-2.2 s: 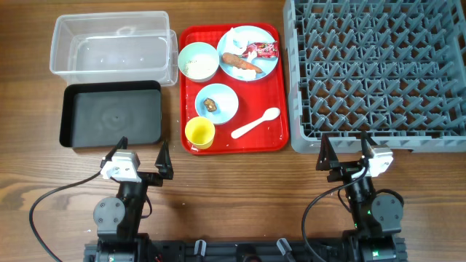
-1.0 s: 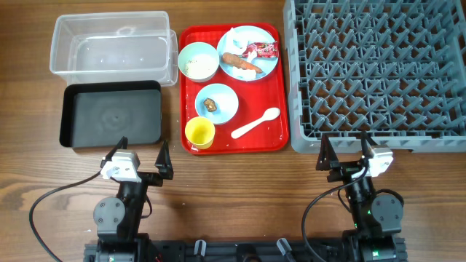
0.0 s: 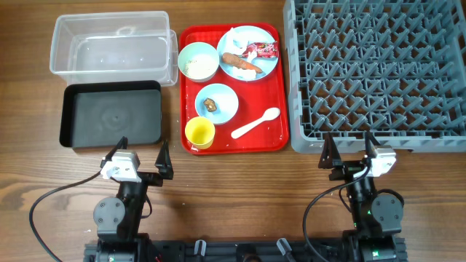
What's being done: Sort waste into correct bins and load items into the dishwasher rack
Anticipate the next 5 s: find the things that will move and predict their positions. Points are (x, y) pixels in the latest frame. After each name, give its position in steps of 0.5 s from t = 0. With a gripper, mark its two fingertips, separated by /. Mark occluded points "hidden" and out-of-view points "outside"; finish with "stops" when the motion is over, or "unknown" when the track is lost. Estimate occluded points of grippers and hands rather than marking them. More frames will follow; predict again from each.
yellow cup: (200, 132) (200, 132) (200, 132) (200, 132) (200, 132) (205, 129) (224, 111) (232, 96) (239, 82) (290, 84) (327, 114)
robot's left gripper: (127, 138)/(164, 140) (126, 136)/(164, 139) (117, 129)/(158, 133) (115, 68)/(158, 70) (169, 108)/(205, 105) (188, 131)/(193, 130) (215, 98)/(216, 98) (215, 79)/(215, 79) (228, 87)/(229, 82) (215, 82)/(226, 76) (170, 97)/(191, 89)
robot's right gripper: (329, 133)/(366, 132) (337, 128)/(376, 127) (339, 123)/(380, 120) (318, 80)/(360, 71) (300, 79)/(335, 70) (298, 80)/(332, 71) (281, 84)/(306, 69) (239, 97)/(236, 66) (228, 92)/(227, 73) (292, 75)/(304, 79) (312, 115)/(336, 119)

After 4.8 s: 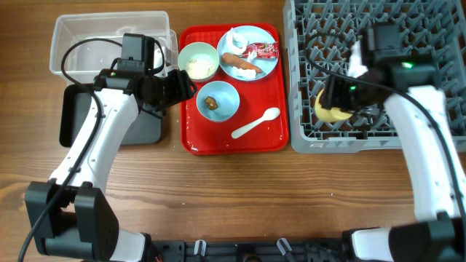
yellow cup: (333, 106) (318, 126) stops
light blue bowl: (218, 101) (218, 101) (218, 101) (218, 101) (218, 101) hidden (182, 90) (148, 98) (129, 100) (121, 100) (111, 98)
brown food scrap: (211, 103) (211, 103) (211, 103) hidden hidden hidden hidden hidden hidden hidden (108, 127)
robot's left gripper: (177, 97)/(197, 89) (169, 97)/(191, 89) (167, 98)/(193, 89) (166, 98)/(192, 89) (206, 91)/(234, 96) (234, 112)/(237, 114) (209, 86)/(209, 86) (138, 88)/(138, 88) (124, 84)/(124, 84) (105, 88)/(105, 87) (100, 81)/(100, 81)
robot's right gripper: (322, 100)/(346, 105) (308, 118)/(340, 123) (283, 55)/(313, 58) (238, 84)/(258, 86) (274, 58)/(296, 66) (309, 49)/(334, 58) (309, 49)/(335, 58) (309, 50)/(335, 59) stops

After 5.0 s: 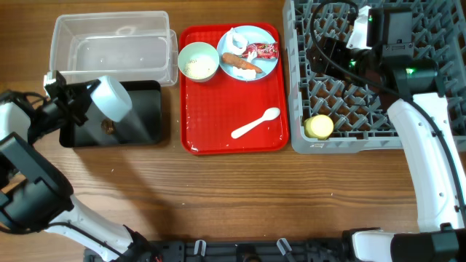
light blue bowl: (111, 98) (191, 86) (215, 114) stops
light green bowl: (198, 62) (198, 62) (198, 62) (198, 62) hidden hidden hidden (155, 100) (138, 102) (114, 111) (111, 99)
white rice: (198, 68) (198, 68) (198, 68) hidden hidden hidden hidden (153, 106) (130, 110) (116, 131) (116, 128)
robot's left gripper: (100, 81)/(100, 81) (225, 89)/(225, 89) (229, 116)/(239, 121) (216, 64)/(237, 73) (213, 69)/(224, 75) (217, 77)/(218, 77) (216, 59)/(216, 59) (178, 91)/(178, 91) (151, 88)/(151, 88) (113, 100)/(113, 100) (107, 89)/(107, 89)

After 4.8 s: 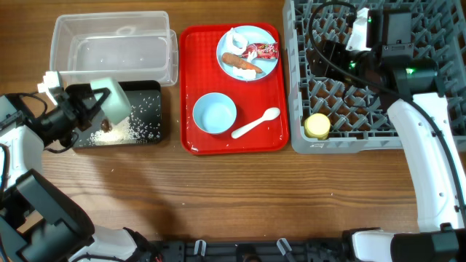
light blue bowl: (215, 114) (215, 114) (215, 114) (215, 114) (219, 126) stops
light green bowl: (111, 100) (111, 97) (167, 55) (191, 46) hidden (199, 90) stops
light blue plate: (248, 53) (248, 53) (248, 53) (248, 53) (248, 53) (248, 53) (248, 53) (248, 52) (248, 60) (248, 68) (248, 68)
red wrapper: (261, 50) (261, 50) (261, 50) (261, 50) (261, 50) (261, 50) (261, 50) (261, 49) (263, 59) (265, 69) (267, 71)
crumpled white napkin: (246, 68) (246, 68) (246, 68) (246, 68) (246, 68) (246, 68) (246, 68) (246, 68) hidden hidden (250, 54)
robot's left gripper: (108, 91)/(108, 91) (104, 85)/(104, 85) (157, 42)/(157, 42) (225, 60)/(225, 60) (209, 97)/(220, 104) (199, 44)/(222, 49) (233, 47)/(255, 45) (231, 66)/(252, 61) (233, 79)/(235, 78) (230, 67)/(247, 67) (230, 65)/(240, 66)
robot's right gripper: (309, 56)/(335, 63) (309, 56)/(336, 62) (310, 54)/(338, 59) (310, 54)/(338, 59) (310, 57)/(338, 62) (302, 51)/(332, 54) (296, 42)/(327, 50) (297, 46)/(328, 53) stops

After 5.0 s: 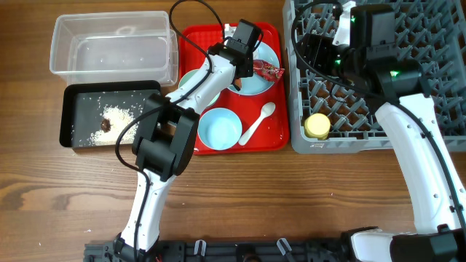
carrot: (236, 70) (235, 69) (235, 69) (235, 69) (234, 68) (234, 68) (234, 68) (232, 69) (191, 75) (145, 87) (130, 109)
red wrapper: (267, 71) (267, 71) (267, 71) (266, 71) (266, 72) (267, 74) (266, 74) (265, 74) (264, 77) stops
crumpled white napkin: (231, 37) (229, 37) (227, 37) (227, 39) (223, 36) (166, 53) (129, 68) (129, 68) hidden hidden (129, 68)
robot's left gripper: (230, 65)/(240, 66) (229, 64)/(233, 64) (223, 71)/(237, 72) (225, 75)/(233, 75) (227, 74)/(227, 74) (133, 34)/(144, 30) (197, 45)/(225, 45) (222, 67)/(243, 71) (231, 71)/(233, 71) (121, 91)/(124, 89) (127, 115)/(128, 111)

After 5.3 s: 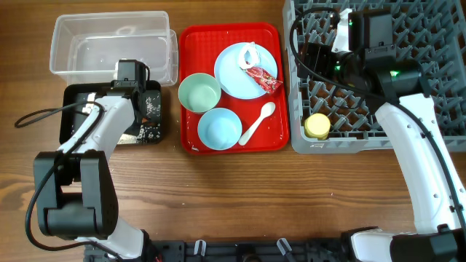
red wrapper: (263, 79) (263, 79) (262, 80) (259, 82) (251, 88) (245, 86) (244, 86) (244, 86) (240, 73) (209, 49) (142, 46)
crumpled white napkin: (248, 55) (248, 55) (251, 57) (256, 61) (258, 64) hidden (151, 65) stops
robot's left gripper: (125, 128)/(129, 112) (148, 51)/(175, 35) (222, 50)/(252, 49) (238, 59)/(258, 64) (236, 51)/(236, 51) (144, 44)/(144, 44) (187, 51)/(220, 55) (232, 70)/(252, 90) (246, 76)/(246, 76) (211, 33)/(211, 33) (127, 48)/(140, 40)
robot's right gripper: (297, 58)/(330, 62) (296, 55)/(329, 59) (295, 67)/(332, 73) (295, 67)/(332, 73) (295, 67)/(332, 73) (295, 65)/(332, 70) stops

